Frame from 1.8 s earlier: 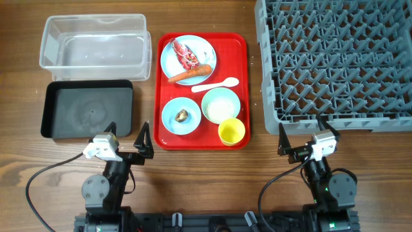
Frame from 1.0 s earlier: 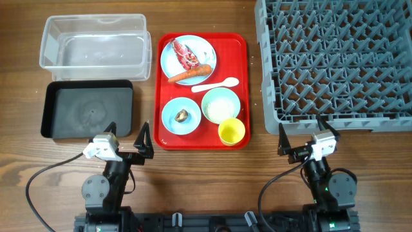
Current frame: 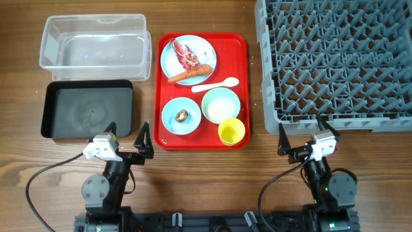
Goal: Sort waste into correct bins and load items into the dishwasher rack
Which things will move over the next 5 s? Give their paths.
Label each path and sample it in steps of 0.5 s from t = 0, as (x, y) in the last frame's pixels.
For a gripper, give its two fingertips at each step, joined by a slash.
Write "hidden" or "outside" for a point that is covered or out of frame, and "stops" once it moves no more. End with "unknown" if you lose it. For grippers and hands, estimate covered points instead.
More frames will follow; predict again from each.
robot's left gripper: (115, 123)/(145, 124) (115, 123)/(145, 124) (115, 123)/(145, 124) (115, 123)/(145, 124) (124, 121)/(154, 127) (123, 95)/(155, 106) (150, 87)/(181, 89) (165, 96)/(197, 101) (167, 63)/(199, 68) (174, 66)/(197, 75) (185, 73)/(189, 74)
robot's right gripper: (281, 124)/(316, 115) (281, 124)/(316, 115) (281, 124)/(316, 115) (281, 124)/(316, 115) (281, 124)/(316, 115) (280, 124)/(315, 115) (280, 125)/(312, 111) (282, 94)/(317, 83) (263, 78)/(292, 71) (262, 85)/(290, 78) (262, 86)/(290, 80)

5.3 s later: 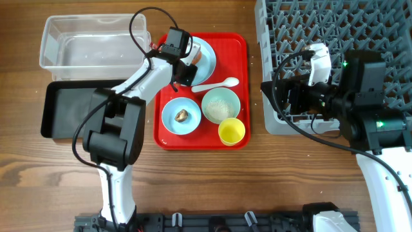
orange carrot: (189, 66) (147, 77) (88, 115) (93, 121) (96, 123) stops
red wrapper: (169, 58) hidden (169, 58) (169, 58) (169, 58) (169, 58) (169, 58) (169, 58) (170, 59) (175, 62) (176, 63)
robot's left gripper: (187, 73)/(188, 74) (150, 76)/(153, 76) (89, 123)/(90, 120) (95, 131)/(97, 115) (107, 40)/(117, 21) (167, 7)/(204, 2) (177, 44)/(200, 39) (172, 53)/(190, 42) (179, 54)/(185, 49) (187, 54)/(188, 54) (133, 24)/(134, 24)
robot's right gripper: (263, 85)/(291, 80) (263, 85)/(291, 80) (263, 86)/(291, 80) (263, 89)/(291, 83) (263, 89)/(291, 84) (263, 90)/(291, 85) (263, 95)/(291, 90) stops

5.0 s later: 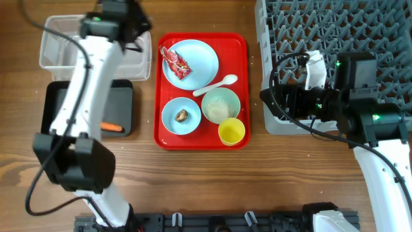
red wrapper: (176, 63) (176, 63) (177, 64) (179, 66) (179, 66) (179, 66) (179, 66) (179, 66) (179, 66) (183, 65) (189, 64)
crumpled white tissue: hidden hidden hidden (207, 62) (207, 61) (205, 57) hidden hidden (122, 57) stops
robot's left gripper: (133, 24)/(134, 24) (109, 56)/(134, 38) (99, 38)/(127, 18) (175, 52)/(206, 51) (196, 61)/(210, 64) (187, 36)/(187, 36) (105, 55)/(128, 46) (102, 31)/(133, 18) (173, 70)/(199, 59) (183, 66)/(185, 65) (173, 74)/(199, 62)

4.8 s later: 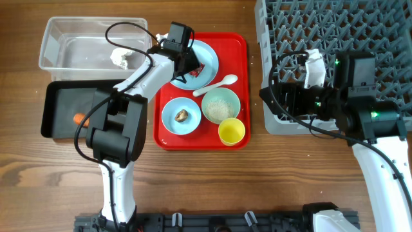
red wrapper: (189, 64) (189, 64) (191, 64) (194, 64) (192, 62) (190, 61) (166, 53) (100, 44) (97, 59) stops
robot's left gripper: (176, 70)/(194, 62) (173, 51)/(201, 39) (180, 67)/(205, 57) (178, 75)/(194, 72) (185, 56)/(186, 56) (183, 58)/(183, 58) (176, 48)/(176, 48) (89, 34)/(95, 31) (99, 49)/(130, 36) (164, 103)/(192, 104) (175, 120)/(198, 122)

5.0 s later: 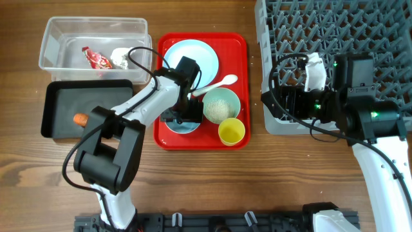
light blue bowl: (181, 116) (181, 116) (181, 116) (181, 116) (163, 109) (143, 102) (115, 93) (117, 91) (108, 92) (148, 87) (177, 111)
brown food scrap: hidden hidden hidden hidden hidden hidden (113, 98) hidden hidden hidden (72, 111)
robot's left gripper: (175, 120)/(198, 122) (168, 108)/(196, 110) (165, 112)/(190, 114) (195, 118)/(215, 128) (202, 128)/(202, 128) (180, 102)/(180, 102) (119, 82)/(119, 82) (114, 79)/(114, 79) (98, 82)/(98, 82) (150, 77)/(150, 77) (202, 118)/(202, 118)

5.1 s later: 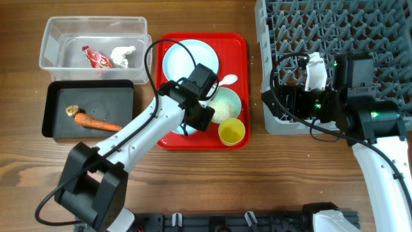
light green bowl: (221, 106) (223, 106) (223, 106) (223, 104) (192, 71) (107, 67) (72, 59) (57, 84) (51, 86) (47, 82) (42, 77)
white rice: (221, 110) (222, 110) (222, 110) (222, 108) (192, 77) hidden hidden (98, 111) (111, 107) stops
robot's left gripper: (199, 119)/(202, 121) (192, 91)/(221, 102) (206, 91)/(213, 95) (210, 97)/(210, 97) (174, 67)/(174, 67) (83, 69)/(83, 69) (48, 79)/(48, 79) (40, 84)/(40, 84) (38, 83)/(38, 83) (31, 76)/(31, 76) (25, 66)/(25, 66)

